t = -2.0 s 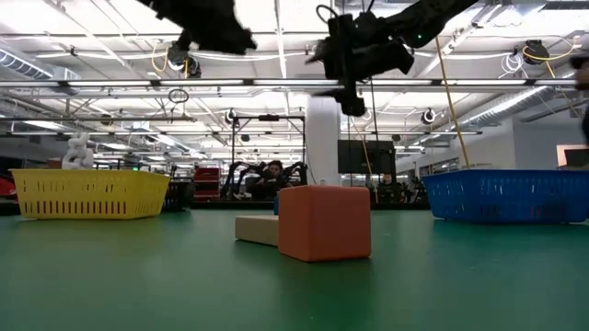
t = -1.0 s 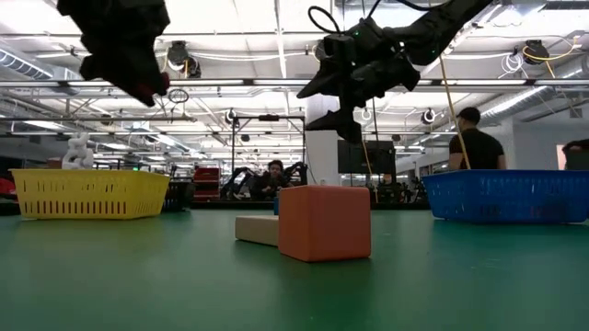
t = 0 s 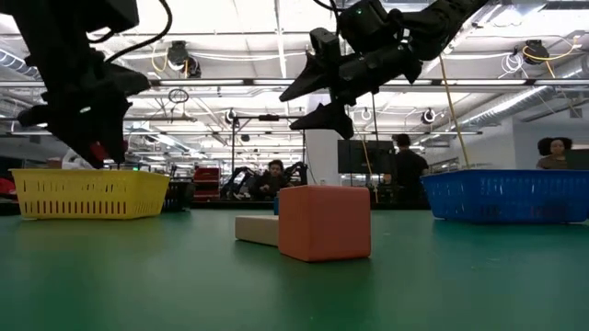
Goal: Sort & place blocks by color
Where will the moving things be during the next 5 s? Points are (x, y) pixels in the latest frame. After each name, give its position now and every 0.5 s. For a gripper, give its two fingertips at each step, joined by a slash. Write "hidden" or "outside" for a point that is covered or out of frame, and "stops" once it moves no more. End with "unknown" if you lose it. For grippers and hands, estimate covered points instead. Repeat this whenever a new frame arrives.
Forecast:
small blue block: (283, 205) (283, 205) (283, 205) (283, 205) (283, 205) (283, 189) (284, 169) (278, 140) (263, 98) (260, 78) (259, 70)
robot's left gripper: (103, 168)/(120, 164) (93, 177)/(127, 170) (159, 144)/(187, 119) (207, 86)/(223, 52) (207, 86)/(223, 52) (208, 90)/(224, 57) (216, 76)/(227, 48) (217, 82)/(224, 67) (237, 88)/(252, 87) (245, 72)/(263, 72) (248, 67)/(267, 65)
robot's right gripper: (284, 97)/(294, 123) (286, 109)/(297, 132) (284, 158)/(294, 171) (280, 177)/(289, 179) (278, 208)/(289, 201) (287, 207)/(288, 206) (288, 164)/(288, 164) (282, 129)/(282, 129) (270, 88)/(270, 88) (271, 68)/(271, 68) (269, 58)/(269, 58)

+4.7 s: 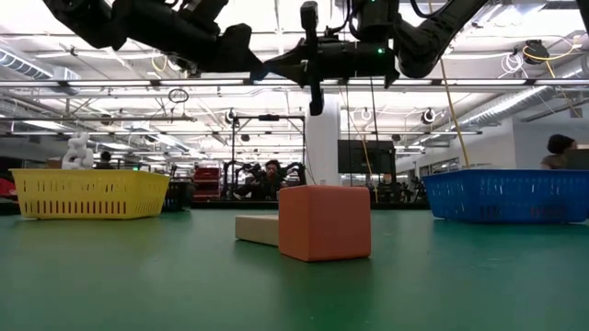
small blue block: (259, 72) (259, 69) (259, 66) (254, 70) (231, 84) (186, 116) (160, 142) hidden hidden hidden hidden
robot's left gripper: (247, 68)/(265, 67) (249, 68)/(267, 65) (266, 66)/(276, 64) (268, 66)/(277, 64) (242, 84)/(253, 83) (185, 133)/(196, 133) (154, 159)/(166, 158) (136, 169)/(156, 168) (182, 158)/(204, 146) (250, 88)/(261, 60) (247, 33)/outside
robot's right gripper: (271, 65)/(271, 65) (269, 56)/(269, 56) (268, 56)/(268, 56) (272, 60)/(273, 75) (314, 77)/(322, 97) (373, 85)/(386, 94) (389, 92)/(402, 100) (388, 90)/(401, 99) (380, 80)/(391, 92) (365, 62)/(373, 80) (313, 46)/(329, 78)

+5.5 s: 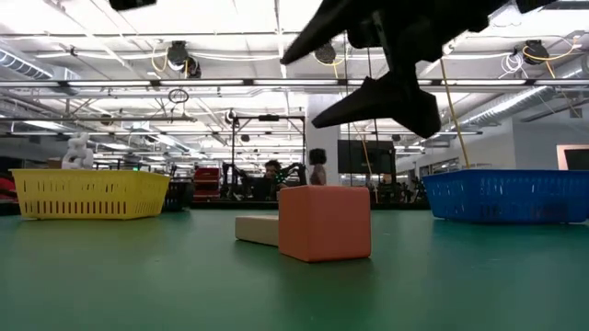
flat beige wooden block: (270, 230) (270, 230) (270, 230) (268, 230) (267, 230) (271, 229) (283, 214) (349, 85) hidden hidden hidden
orange-red cube: (325, 222) (325, 222) (325, 222) (325, 222) (330, 223) (362, 227) (409, 226) stops
robot's right gripper: (285, 54)/(314, 108) (242, 67)/(281, 117) (243, 120)/(288, 161) (215, 173)/(262, 186) (229, 113)/(271, 135) (247, 205)/(287, 206) (264, 218)/(284, 220) (296, 64)/(309, 81) outside outside outside

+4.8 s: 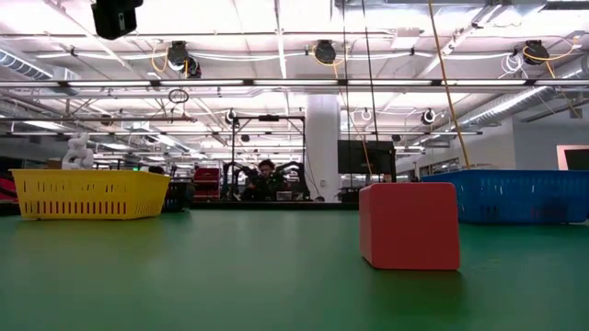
orange-red cube: (409, 226) (409, 226) (409, 226) (409, 226) (409, 226) (409, 226) (409, 226) (406, 204) (398, 148) (391, 92) (423, 113)
robot's left gripper: outside outside (192, 10)/outside (170, 2)/outside outside outside outside outside outside outside (170, 17)/outside
robot's right gripper: outside outside outside outside/(438, 33) outside/(366, 85) (418, 102)/(365, 145) (395, 99)/(353, 142) (404, 149)/(358, 188) (374, 190)/(354, 208) (370, 83)/(361, 107) (448, 89)/(449, 97)

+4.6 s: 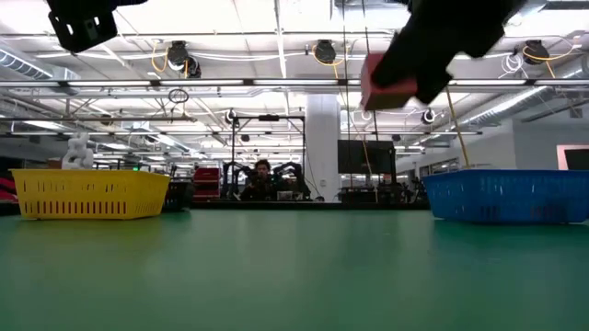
orange-red cube: (389, 81) (432, 121) (475, 161) (517, 200) stops
robot's left gripper: outside (174, 22)/outside (137, 60)/(149, 4) (31, 113)/(76, 61) outside outside outside (40, 177)/(72, 163) (246, 46)/(256, 25) outside outside
robot's right gripper: (371, 66)/(365, 86) (465, 100)/(468, 106) (516, 164)/(528, 164) (508, 172)/(518, 173) (470, 111)/(481, 126) (435, 72)/(445, 93) (408, 50)/(414, 71) (398, 33)/(403, 56) (384, 26)/(388, 54) outside outside

